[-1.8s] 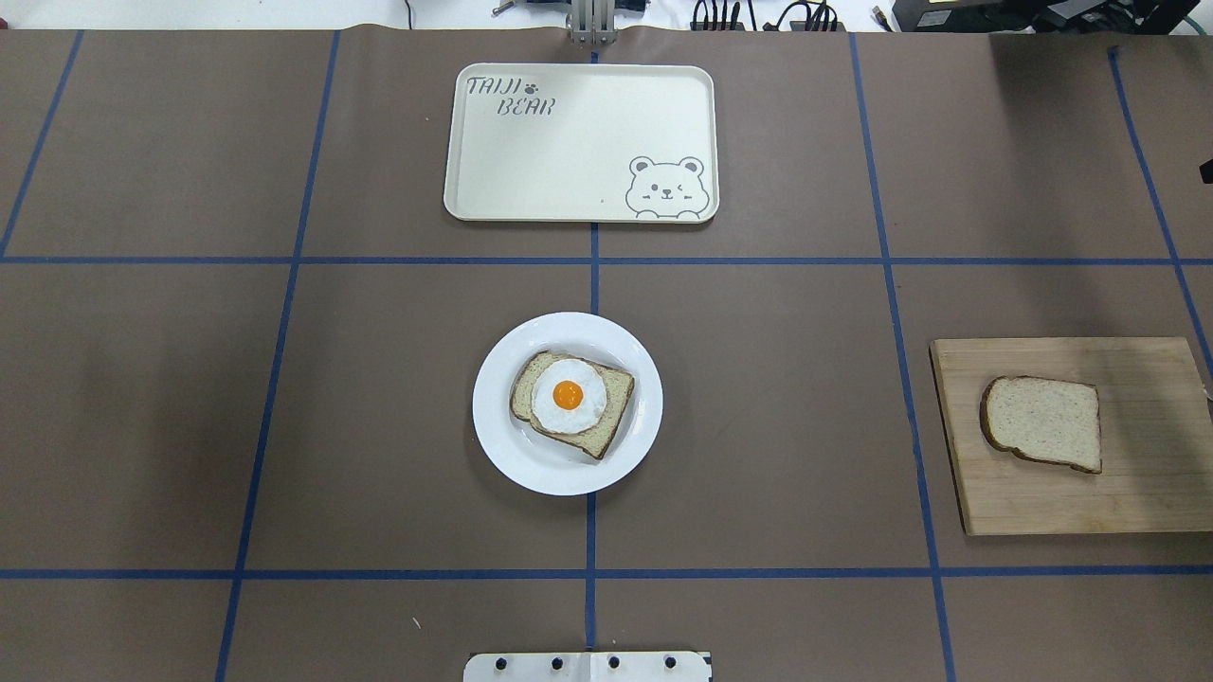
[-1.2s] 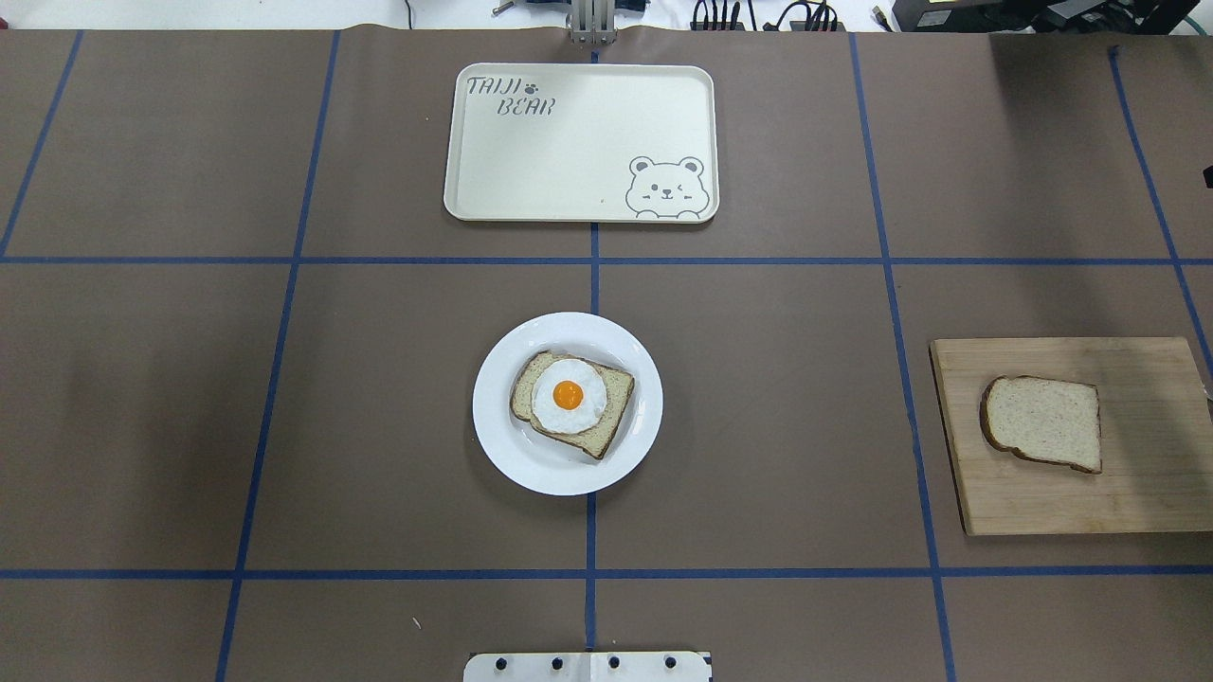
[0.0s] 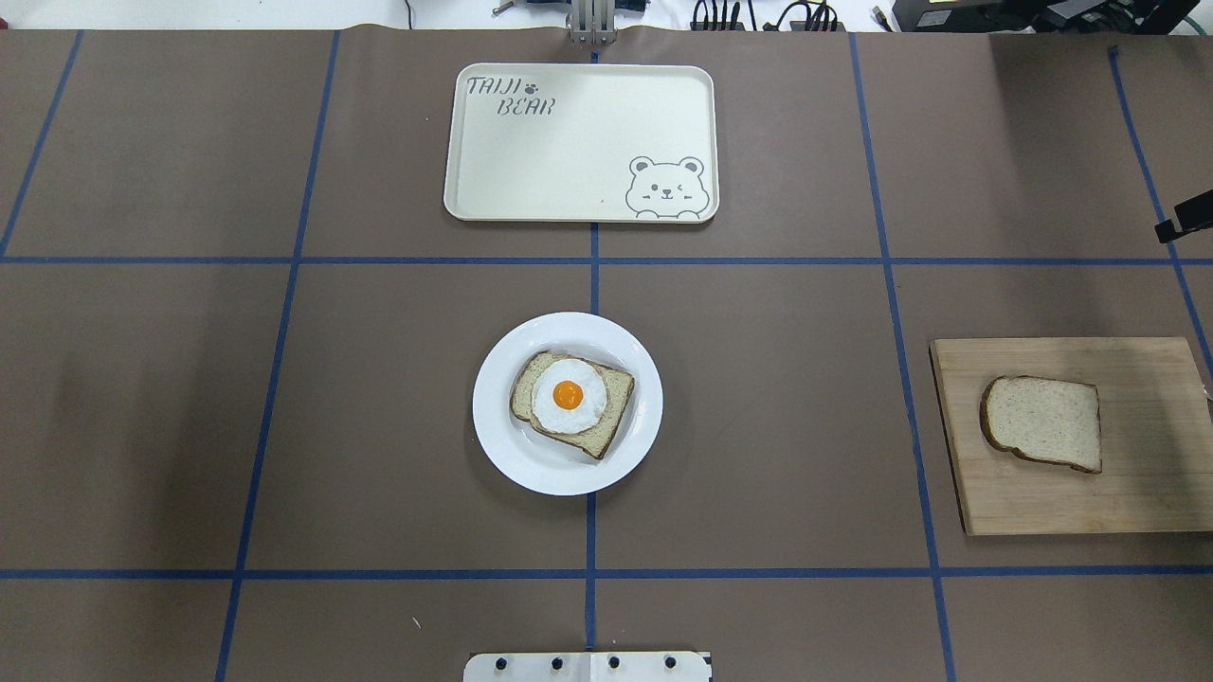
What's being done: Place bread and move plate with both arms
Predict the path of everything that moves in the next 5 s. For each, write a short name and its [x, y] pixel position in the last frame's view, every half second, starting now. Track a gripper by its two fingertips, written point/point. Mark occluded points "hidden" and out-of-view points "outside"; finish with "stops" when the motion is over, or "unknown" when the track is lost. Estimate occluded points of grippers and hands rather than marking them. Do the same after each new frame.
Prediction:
plain bread slice: [1042, 421] [1042, 421] [1042, 421] [1042, 421] [1042, 421] [1042, 421] [1043, 421] [1040, 424] [1030, 422] [1009, 394] [910, 343]
robot's right gripper: [1167, 234]/outside [1138, 291]/[1205, 291] [1101, 355]/[1164, 355] [1079, 383]/[1142, 380] [1075, 391]/[1133, 388] [1072, 402]/[1126, 399] [1082, 405]/[1104, 405] [1085, 403]/[1090, 403] [1078, 398]/[1080, 398] [1065, 363]/[1067, 363] [968, 290]/[970, 291]

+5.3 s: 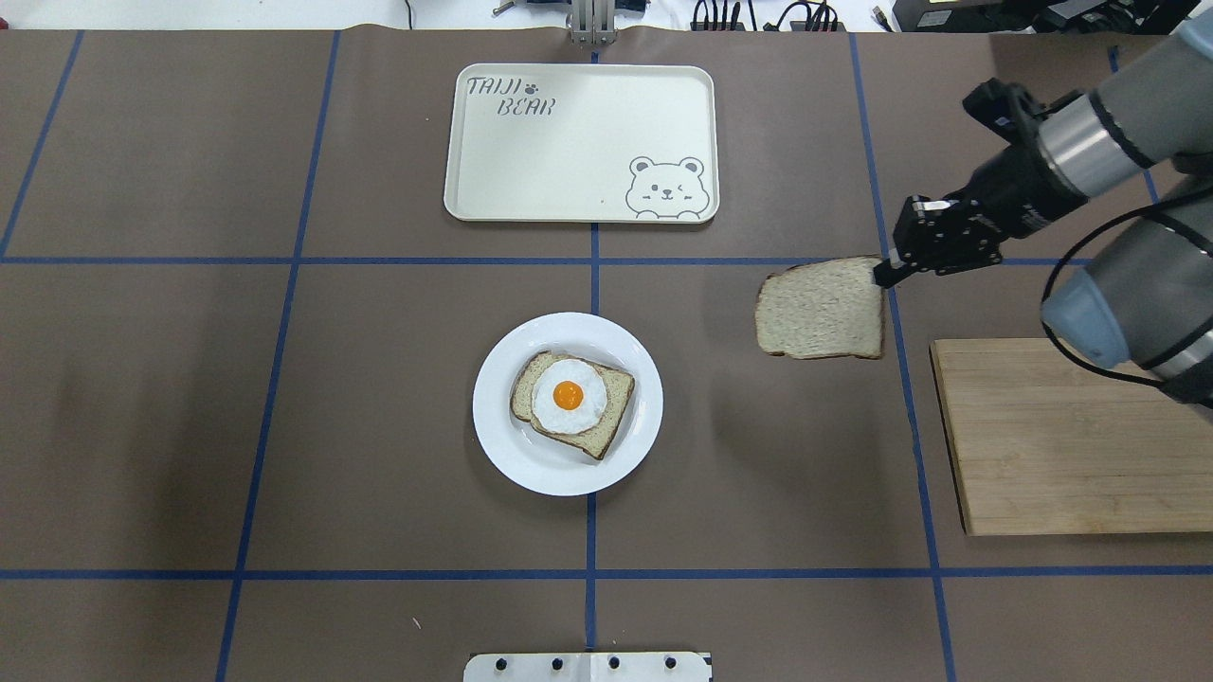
plain bread slice: [823, 309] [649, 348] [564, 371] [554, 384] [565, 389] stops
robot's left gripper: outside outside outside outside outside outside outside [82, 245]/[144, 228] [352, 327]/[413, 300] [446, 355]/[493, 317] [456, 350]/[491, 308]
robot's right gripper: [884, 278]/[886, 279] [707, 311]/[709, 311] [603, 341]/[605, 342] [599, 363]/[601, 364] [621, 362]/[623, 363] [613, 371]/[629, 377] [628, 340]/[687, 364] [753, 283]/[813, 305] [894, 267]/[956, 279] [928, 268]/[992, 278] [929, 268]/[993, 278]

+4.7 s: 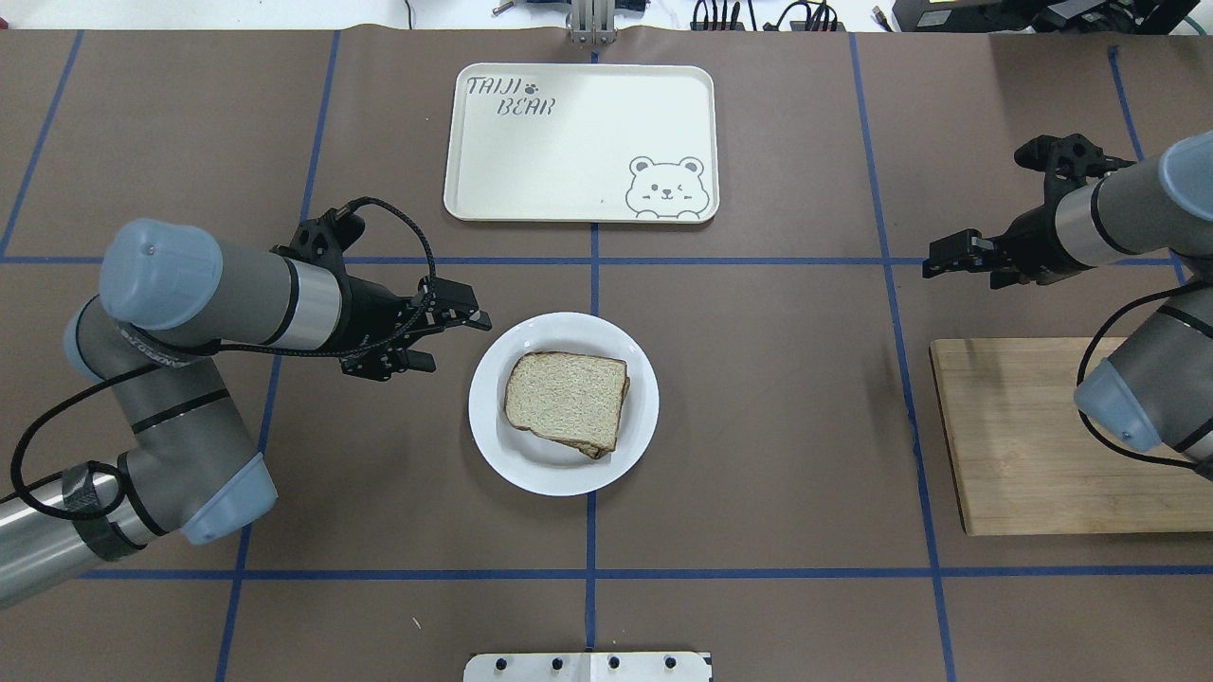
plain bread slice: [567, 398] [567, 398] [569, 398] [573, 398] [576, 398] [576, 398] [576, 398] [579, 396] [584, 393] [592, 389] [591, 333]
round white plate: [563, 404] [563, 404] [566, 404] [569, 404] [572, 404] [572, 404] [572, 404] [574, 401] [578, 400] [586, 397] [582, 343]
bread slice with fried egg: [569, 404] [569, 404] [571, 404] [573, 404] [576, 404] [576, 404] [576, 404] [579, 401] [584, 400] [589, 397] [585, 343]
robot's left gripper: [459, 344]/[497, 302] [446, 360]/[481, 321] [467, 397]/[502, 365] [480, 405]/[507, 380] [482, 408]/[505, 387] [481, 414]/[504, 393] [490, 431]/[512, 413] [502, 432]/[513, 423] [510, 428]/[513, 426] [518, 424]/[520, 422] [532, 409]/[534, 407]
robot's right gripper: [929, 268]/[992, 277] [929, 269]/[993, 278] [935, 265]/[998, 275] [938, 260]/[1002, 270] [945, 254]/[1007, 267] stops

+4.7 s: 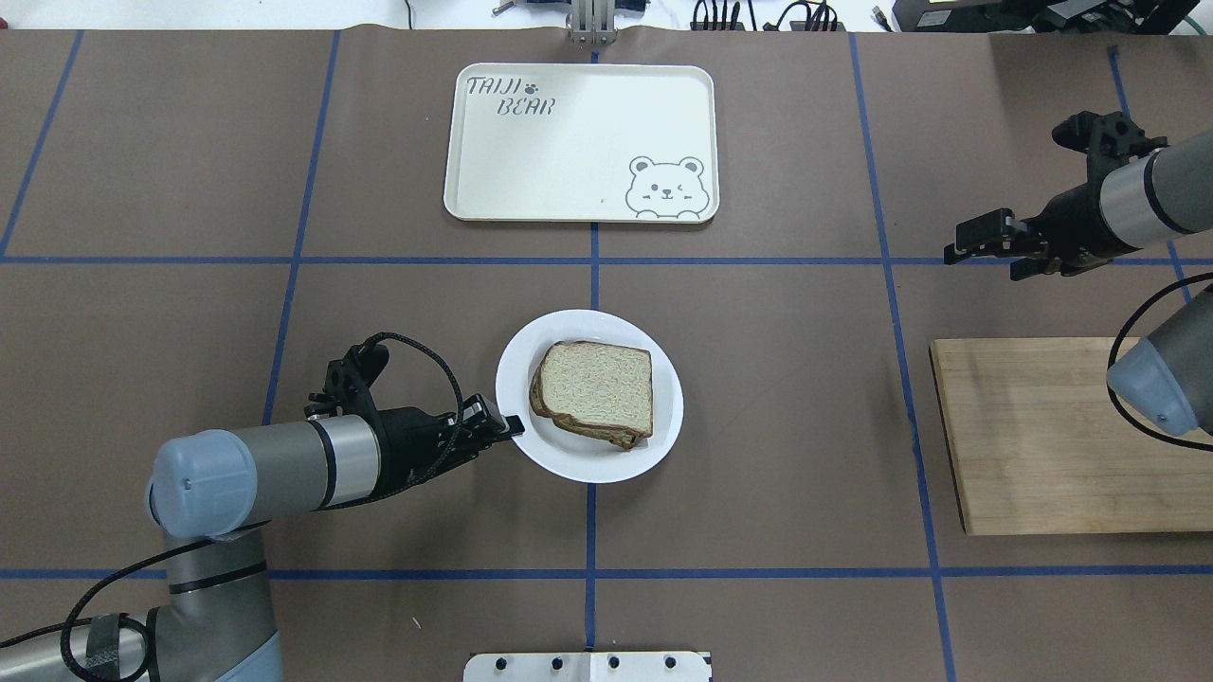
plain bread slice: [597, 386] [586, 290] [575, 193] [564, 96] [575, 101] [586, 114] [584, 122] stops
round white plate: [589, 396] [576, 300] [563, 204] [550, 108] [563, 112] [574, 125] [574, 136] stops
bread slice with fried egg: [591, 396] [580, 300] [568, 205] [556, 110] [567, 113] [578, 125] [578, 134] stops
robot's left gripper: [524, 421]/[526, 419] [533, 391]/[535, 389] [516, 245]/[517, 243] [510, 153]/[511, 150] [530, 143]/[531, 140] [543, 167]/[543, 164] [542, 179]/[543, 175] [532, 202]/[543, 170] [466, 246]/[489, 192] [331, 257]/[371, 230] [152, 173]/[213, 173]
robot's right gripper: [949, 256]/[1011, 270] [950, 255]/[1013, 269] [965, 246]/[1028, 261] [995, 230]/[1058, 248] [1013, 226]/[1077, 246] [1016, 220]/[1079, 241] [1019, 217]/[1083, 238] [1020, 199]/[1085, 221] [1018, 189]/[1084, 212] [1044, 177]/[1115, 193] [1091, 168]/[1169, 170]

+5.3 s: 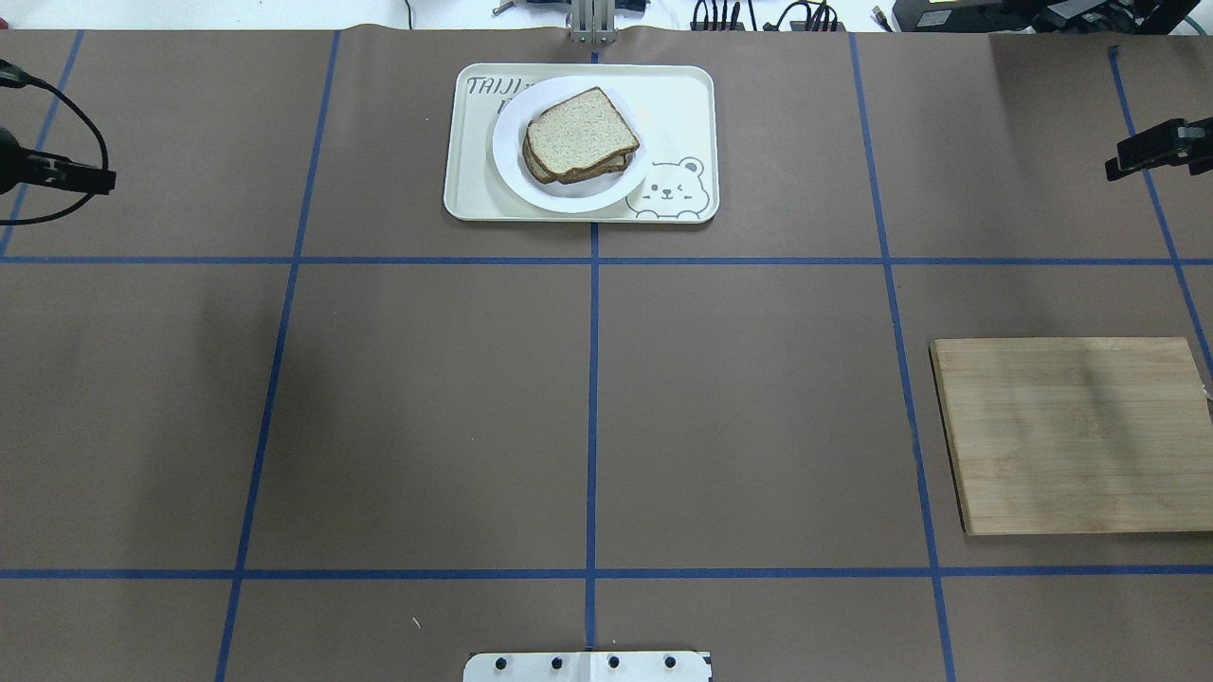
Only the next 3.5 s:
robot's left gripper: [61, 168]/[132, 186] outside/[34, 236] outside outside outside outside stops
robot's right gripper: [1114, 171]/[1193, 165] [1166, 185]/outside [1192, 206]/outside [1185, 211]/outside [1179, 206]/outside [1183, 207]/outside [1188, 205]/outside [1191, 200]/outside

